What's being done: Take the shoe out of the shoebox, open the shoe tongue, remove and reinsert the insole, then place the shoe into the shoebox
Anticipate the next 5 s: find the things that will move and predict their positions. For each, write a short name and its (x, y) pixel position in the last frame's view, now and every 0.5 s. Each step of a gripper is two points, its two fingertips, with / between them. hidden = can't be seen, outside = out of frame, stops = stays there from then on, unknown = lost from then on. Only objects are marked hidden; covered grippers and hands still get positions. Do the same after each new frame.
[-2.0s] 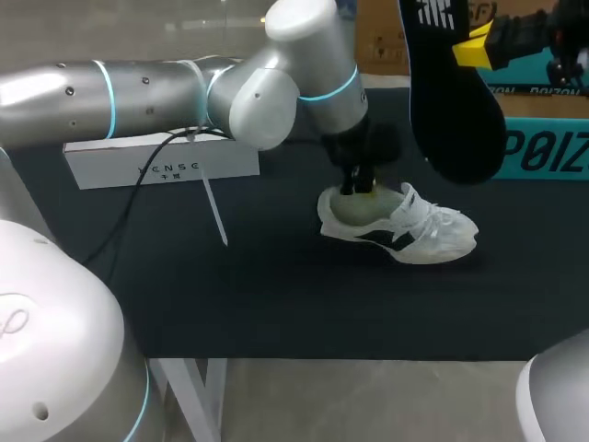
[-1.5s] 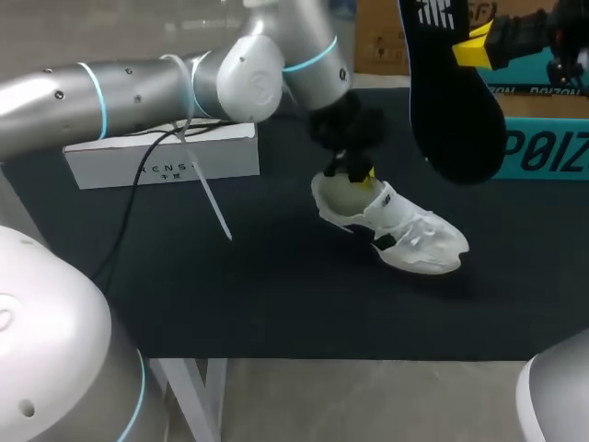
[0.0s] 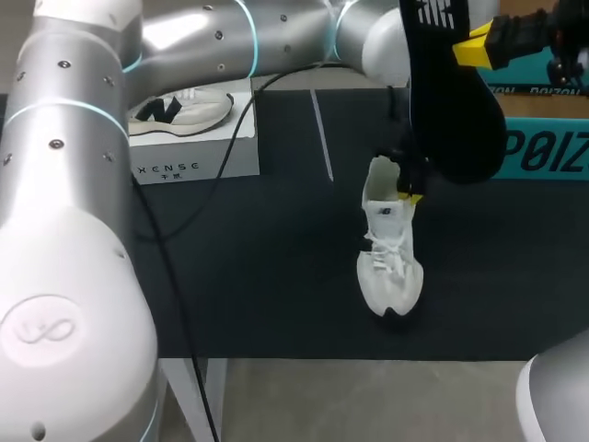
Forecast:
black and blue insole: (450, 87) (450, 87) (450, 87) (450, 87) (450, 87) (450, 87) (450, 87) (450, 87) (450, 87) (450, 87) (481, 91)
robot's left gripper: (406, 205)/(404, 205) (415, 211)/(404, 208) (440, 172)/(396, 170) (411, 146)/(363, 155) (397, 144)/(352, 164) (408, 128)/(365, 153) (390, 140)/(356, 167) (385, 124)/(375, 161) (389, 106)/(384, 146) (390, 102)/(379, 143) (389, 103)/(379, 143)

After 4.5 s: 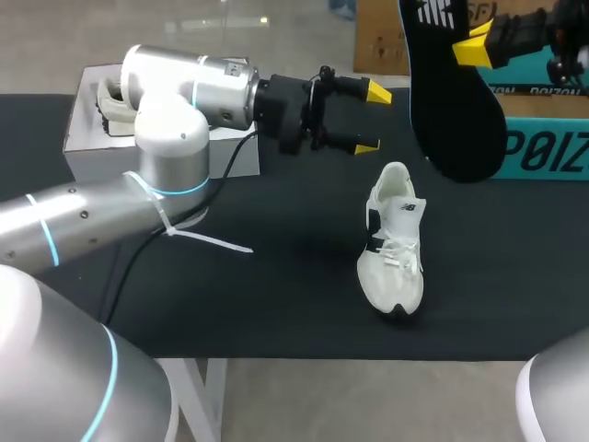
black and blue insole: (450, 87) (481, 91) (502, 109) (479, 143) (476, 146) (479, 139) (463, 127) (448, 121) (438, 120) (431, 119) (427, 119)
robot's left gripper: (390, 102)/(379, 143) (389, 103)/(379, 143) (389, 102)/(379, 143) (389, 102)/(379, 143) (389, 102)/(379, 143) (389, 102)/(379, 143) (408, 105)/(394, 141) (418, 106)/(403, 141) (425, 106)/(407, 139) (432, 108)/(416, 137) (426, 121)/(424, 126)
robot's right gripper: (456, 55)/(456, 54) (457, 55)/(457, 54) (513, 73)/(513, 73) (496, 120)/(496, 120) (493, 125)/(493, 125) (498, 116)/(497, 116) (481, 106)/(480, 106) (462, 92)/(462, 92) (443, 97)/(442, 98) (438, 94)/(438, 95) (434, 95)/(433, 95)

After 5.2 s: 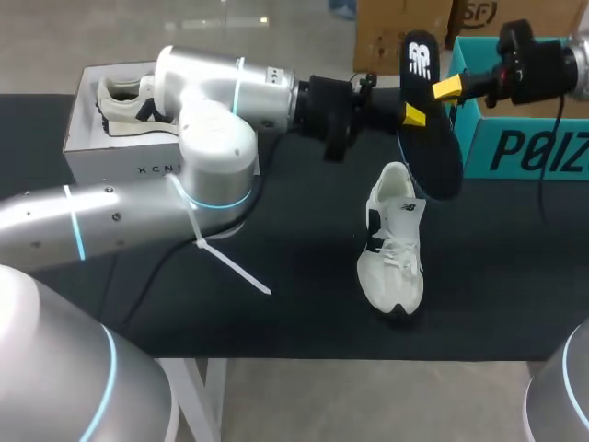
black and blue insole: (427, 119) (413, 130) (405, 132) (397, 132) (396, 135) (396, 144) (395, 152) (393, 130) (397, 108) stops
robot's left gripper: (423, 123)/(422, 124) (408, 129)/(407, 131) (400, 129)/(399, 131) (393, 126)/(392, 127) (394, 125)/(393, 127) (393, 143)/(393, 145) (389, 145)/(390, 147) (391, 130)/(392, 132) (397, 112)/(398, 115) (391, 104)/(392, 106) (390, 107)/(391, 110)
robot's right gripper: (433, 93)/(433, 96) (456, 96)/(451, 107) (461, 106)/(465, 99) (490, 114)/(506, 96) (485, 119)/(511, 97) stops

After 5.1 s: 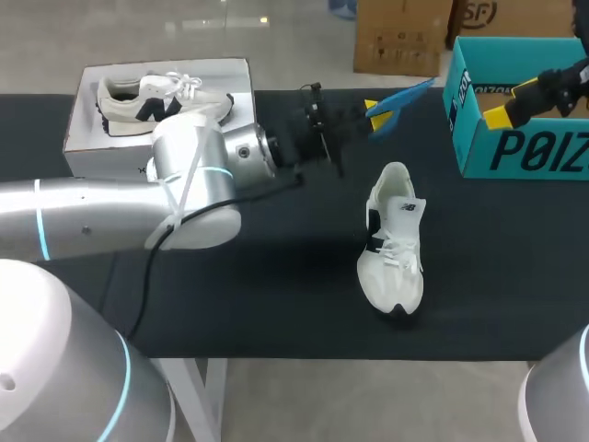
black and blue insole: (398, 107) (393, 98) (390, 96) (388, 90) (387, 86) (386, 89) stops
robot's left gripper: (390, 109)/(391, 111) (389, 102)/(389, 104) (384, 101)/(385, 103) (384, 95)/(384, 96) (385, 90)/(385, 90) (379, 83)/(379, 82) (382, 89)/(382, 88) (388, 87)/(388, 86) stops
robot's right gripper: (487, 122)/(512, 100) (487, 122)/(512, 100) (487, 121)/(512, 99) (487, 121)/(512, 99) (487, 122)/(512, 100) (487, 122)/(512, 100) (487, 122)/(512, 100) (487, 121)/(512, 99) (471, 119)/(510, 95) (418, 126)/(462, 103) (399, 134)/(453, 109)

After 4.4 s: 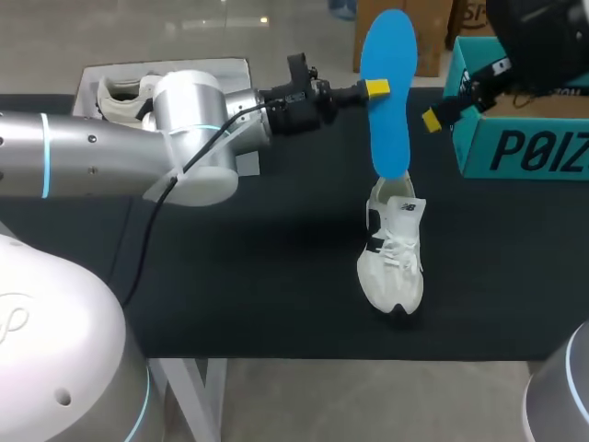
black and blue insole: (389, 92) (389, 92) (389, 92) (390, 91) (391, 87) (393, 82) (398, 82) (402, 93) (395, 106) (394, 95) (399, 95)
robot's left gripper: (388, 88)/(388, 87) (388, 88)/(388, 87) (387, 88)/(388, 87) (387, 88)/(388, 87) (406, 62)/(406, 62) (395, 81)/(396, 82) (392, 83)/(393, 83) (406, 99)/(407, 101) (385, 112)/(385, 114) (385, 110)/(385, 112) (388, 92)/(388, 95)
robot's right gripper: (428, 124)/(473, 100) (398, 135)/(450, 110) (392, 132)/(447, 106) stops

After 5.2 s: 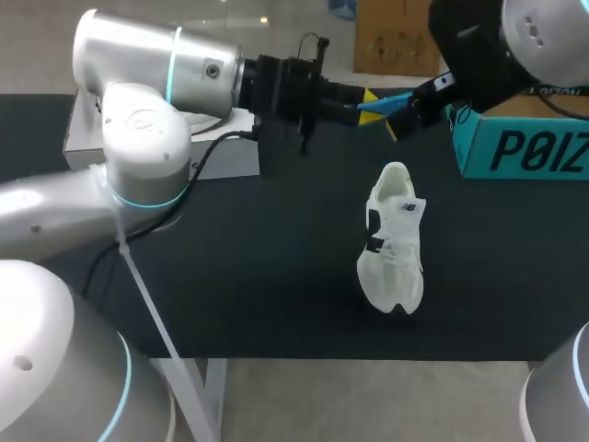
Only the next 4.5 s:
black and blue insole: (401, 101) (389, 130) (391, 121) (390, 124) (383, 136) (379, 138) (384, 122) (389, 110) stops
robot's left gripper: (383, 111)/(383, 114) (373, 124)/(373, 127) (373, 124)/(373, 127) (380, 112)/(378, 115) (381, 128)/(380, 130) (374, 145)/(373, 147) (383, 113)/(383, 114) (387, 107)/(387, 109) stops
robot's right gripper: (393, 133)/(447, 107) (393, 133)/(447, 107) (393, 133)/(447, 107) (393, 133)/(447, 107) (393, 133)/(447, 107) (393, 133)/(447, 107) (393, 133)/(447, 107) (393, 133)/(447, 107) (397, 122)/(451, 108) (408, 109)/(451, 118)

